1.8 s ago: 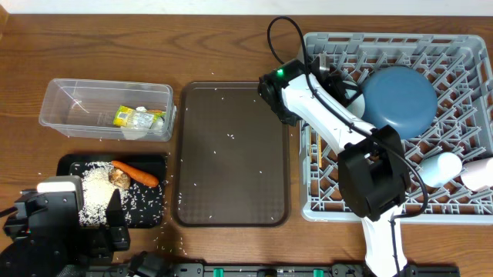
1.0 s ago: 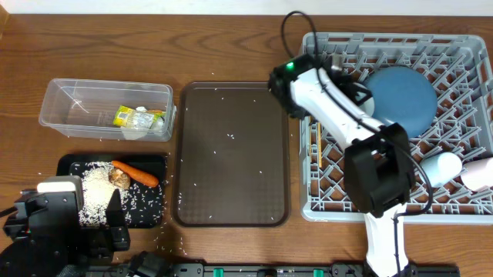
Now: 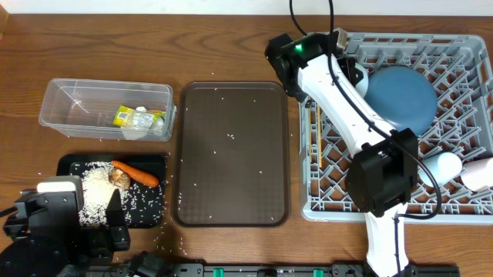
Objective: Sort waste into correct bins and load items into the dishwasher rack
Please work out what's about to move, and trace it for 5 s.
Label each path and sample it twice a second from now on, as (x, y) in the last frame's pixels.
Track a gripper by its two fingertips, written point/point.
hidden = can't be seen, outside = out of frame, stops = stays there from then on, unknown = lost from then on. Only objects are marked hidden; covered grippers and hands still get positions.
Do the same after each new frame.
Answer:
small light blue bowl: (354, 82) (353, 86) (352, 90) hidden (350, 92) stops
robot's right gripper: (361, 76)/(361, 76) (361, 78)/(361, 78) (334, 73)/(345, 70) (273, 57)/(320, 55) (328, 63)/(373, 68) (332, 68)/(374, 51) (319, 65)/(351, 42) (328, 78)/(368, 64) (319, 96)/(339, 95) (282, 154)/(282, 154) (306, 184)/(306, 184)

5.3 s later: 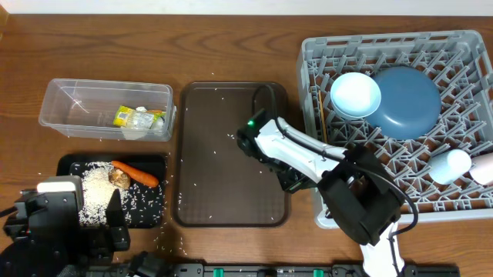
small light blue bowl: (355, 95) (358, 96) (359, 96) (358, 97) (357, 96) (355, 94) (355, 92) (353, 89) (351, 82) (349, 78) (355, 82)
robot's right gripper: (322, 182)/(322, 182) (286, 152)/(294, 149) (333, 91)/(358, 95) (371, 90)/(391, 97) (375, 99)/(378, 100) (370, 100)/(376, 102) (369, 101)/(373, 102) (375, 95)/(375, 95) (395, 79)/(395, 79) (364, 68)/(364, 68) (368, 70)/(368, 70)

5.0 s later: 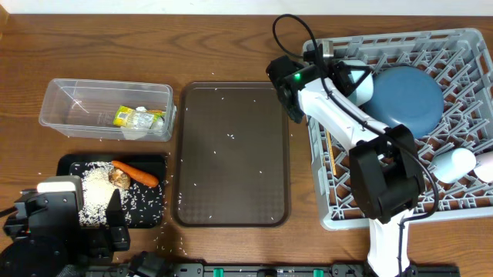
small light blue bowl: (355, 82) (344, 99) (337, 110) stops
robot's right gripper: (368, 70)/(368, 70) (349, 86)/(357, 77) (324, 103)/(338, 89) (276, 108)/(307, 89) (295, 125)/(344, 102) (368, 149)/(430, 123) (406, 118)/(471, 117) (380, 161)/(429, 164) (371, 154)/(415, 157) (366, 156)/(409, 157) (366, 156)/(409, 157)

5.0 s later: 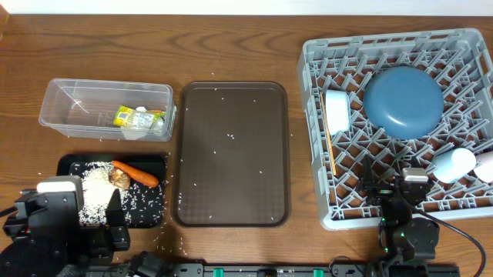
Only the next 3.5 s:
robot's left gripper: (55, 187)/(119, 184) (44, 175)/(108, 161) (74, 166)/(124, 149) (107, 166)/(150, 154) (127, 162)/(166, 153) stops

